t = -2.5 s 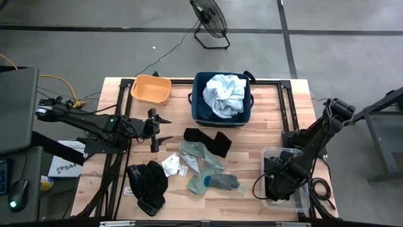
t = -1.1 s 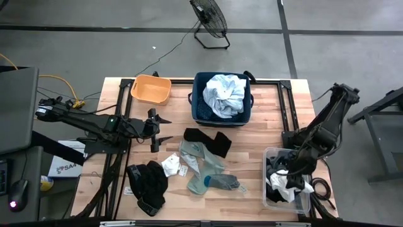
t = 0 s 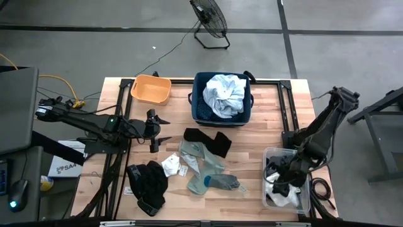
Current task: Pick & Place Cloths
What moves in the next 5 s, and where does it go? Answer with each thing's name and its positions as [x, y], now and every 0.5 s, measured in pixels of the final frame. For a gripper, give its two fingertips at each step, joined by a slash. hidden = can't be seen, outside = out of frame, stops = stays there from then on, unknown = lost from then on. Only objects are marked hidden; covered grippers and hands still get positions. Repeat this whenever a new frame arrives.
black garment: [148, 186] [148, 186] [148, 186] [148, 186] [148, 186] [150, 188] [153, 190] [155, 192] [154, 191] [148, 177] [144, 168]
robot's left gripper: [170, 123]/[171, 137] [170, 123]/[171, 136] [164, 130]/[165, 143] [145, 158]/[143, 169] [132, 169]/[128, 182] [136, 167]/[131, 179] [140, 177]/[136, 190] [152, 175]/[148, 187] [151, 178]/[150, 182] [142, 150]/[142, 150] [146, 145]/[146, 149]
robot's right gripper: [273, 192]/[277, 184] [273, 187]/[277, 179] [268, 169]/[271, 161] [267, 167]/[269, 159] [266, 166]/[269, 157] [266, 166]/[269, 157] [266, 165]/[268, 157] [264, 165]/[267, 156] [265, 169]/[267, 159] stops

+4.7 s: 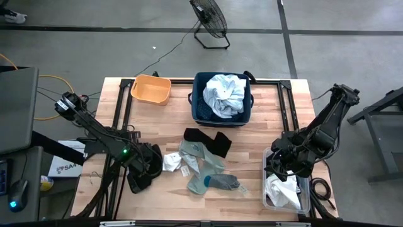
black garment: [144, 168] [144, 168] [144, 168] [144, 168] [144, 167] [146, 164] [146, 163] [147, 162] [166, 148] [181, 137] [192, 136]
robot's left gripper: [143, 148]/[143, 148] [146, 145]/[147, 155] [143, 152]/[144, 168] [142, 158]/[142, 174] [141, 158]/[141, 173] [144, 158]/[144, 170] [147, 164]/[147, 165] [145, 159]/[145, 161] [158, 145]/[158, 147] [175, 135]/[175, 137] [187, 129]/[187, 131]
robot's right gripper: [265, 169]/[267, 160] [265, 169]/[267, 160] [265, 169]/[267, 160] [265, 169]/[267, 160] [264, 169]/[267, 160] [264, 169]/[266, 160] [264, 169]/[266, 160] [263, 168]/[266, 159] [258, 163]/[260, 153] [247, 154]/[250, 141] [223, 141]/[226, 128]

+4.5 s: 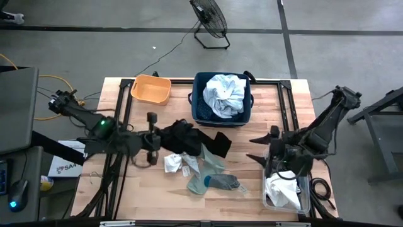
black garment: [181, 137] [192, 136] [197, 139] [197, 144] [197, 144] [198, 143] [197, 141] [196, 139] [198, 140] [200, 143] [200, 143]
robot's left gripper: [175, 135]/[175, 137] [187, 129]/[187, 131] [190, 133]/[190, 134] [194, 134]/[193, 135] [192, 134]/[192, 135] [188, 131]/[188, 133] [184, 130]/[184, 132] [188, 129]/[187, 130] [195, 134]/[194, 135] [203, 138]/[203, 139] [204, 138]/[203, 140]
robot's right gripper: [247, 154]/[250, 141] [223, 141]/[226, 128] [202, 139]/[203, 125] [198, 148]/[195, 134] [199, 155]/[195, 136] [202, 155]/[197, 137] [205, 152]/[201, 134] [202, 149]/[200, 131] [195, 149]/[194, 129] [196, 154]/[193, 136] [195, 149]/[194, 143]

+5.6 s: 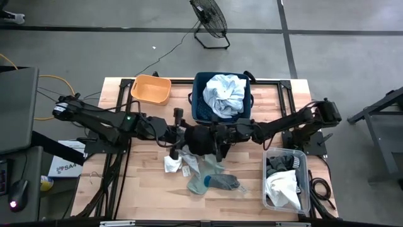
black garment: [201, 141] [220, 133] [265, 150] [274, 166] [283, 183] [283, 185] [281, 182] [281, 178] stops
robot's left gripper: [198, 127]/[197, 137] [184, 120]/[183, 133] [181, 121]/[181, 134] [179, 122]/[179, 134] stops
robot's right gripper: [195, 143]/[194, 139] [214, 136]/[214, 132] [256, 153]/[255, 152] [281, 180]/[283, 179] [278, 188]/[281, 186] [272, 181]/[274, 178] [272, 181]/[274, 177] [270, 178]/[275, 171] [274, 178]/[279, 171] [274, 177]/[280, 169] [284, 184]/[291, 173]

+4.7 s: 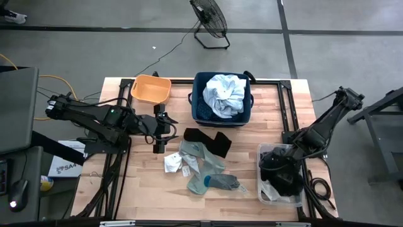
robot's right gripper: [280, 184]/[288, 172] [285, 182]/[291, 172] [282, 175]/[289, 168] [275, 180]/[280, 174] [270, 190]/[277, 179] [275, 190]/[281, 181] [272, 169]/[273, 161] [244, 149]/[247, 133] [224, 161]/[225, 145] [221, 174]/[219, 158] [227, 186]/[224, 170]

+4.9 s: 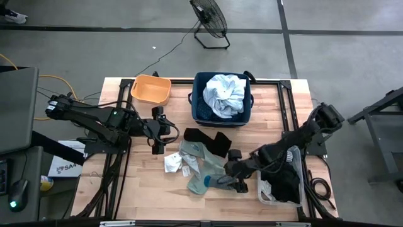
gray sock with blue toe: [222, 182] [222, 182] [221, 181] [217, 176] [212, 165] [206, 153] [200, 149] [197, 146] stops
robot's left gripper: [174, 124]/[175, 136] [174, 124]/[175, 136] [174, 124]/[175, 136] [174, 124]/[175, 136] [175, 124]/[176, 136] [179, 124]/[180, 136] [187, 132]/[186, 145] [197, 136]/[195, 149] [204, 141]/[201, 154] [206, 141]/[203, 154] [204, 147]/[203, 148]
robot's right gripper: [227, 185]/[224, 168] [227, 190]/[223, 174] [227, 186]/[225, 177] [227, 185]/[227, 185] [224, 181]/[224, 181] [211, 156]/[211, 156] [204, 144]/[204, 144] [203, 147]/[203, 147] [202, 145]/[202, 145] [202, 141]/[202, 141] [202, 141]/[202, 141]

